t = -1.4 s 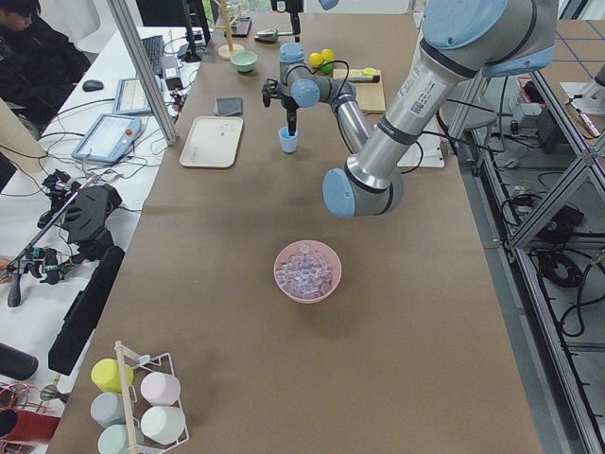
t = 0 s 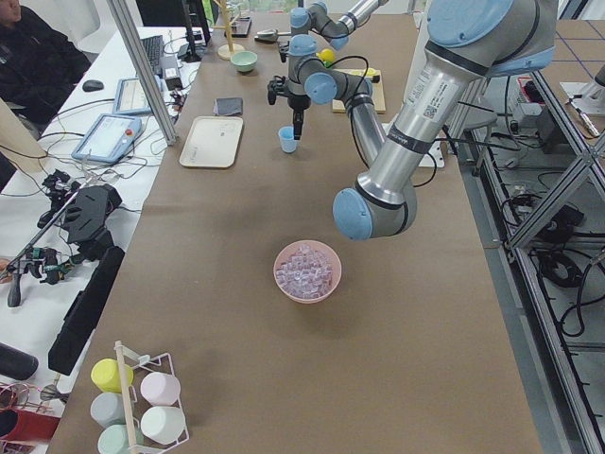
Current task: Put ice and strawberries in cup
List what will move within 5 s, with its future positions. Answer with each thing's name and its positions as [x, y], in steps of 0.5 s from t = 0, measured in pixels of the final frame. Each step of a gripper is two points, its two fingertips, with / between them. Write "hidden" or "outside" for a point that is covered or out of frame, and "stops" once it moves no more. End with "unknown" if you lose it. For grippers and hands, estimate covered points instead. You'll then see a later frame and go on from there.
robot's left gripper: [297, 140]/[298, 122] [297, 139]/[298, 122] [294, 140]/[295, 123] [272, 160]/[278, 144] [262, 189]/[269, 172] [262, 201]/[268, 183] [262, 202]/[268, 184] [262, 201]/[268, 183] [250, 218]/[260, 197] [239, 274]/[255, 247] [254, 336]/[269, 301]
robot's right gripper: [305, 86]/[302, 77] [305, 88]/[303, 81] [304, 86]/[303, 83] [304, 93]/[303, 90] [306, 120]/[305, 117] [299, 130]/[298, 126] [292, 131]/[292, 127] [291, 133]/[291, 124] [284, 105]/[285, 95] [287, 46]/[285, 36] [302, 4]/outside

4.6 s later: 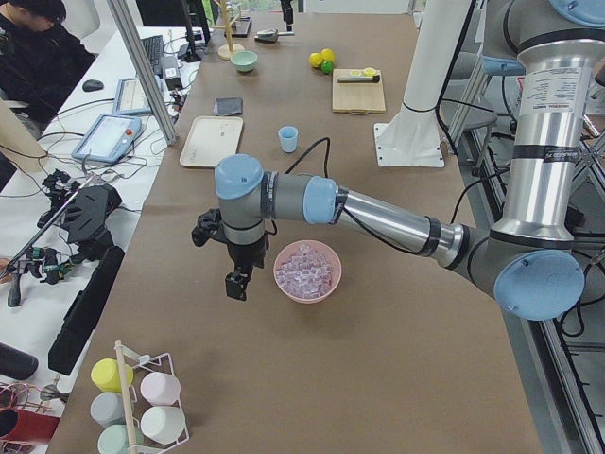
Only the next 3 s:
robot's left gripper: [241, 295]/[258, 266] [260, 342]/[273, 306] [262, 345]/[274, 309] [263, 347]/[274, 311] [267, 362]/[278, 324] stops
robot's right gripper: [290, 34]/[287, 24] outside outside stops

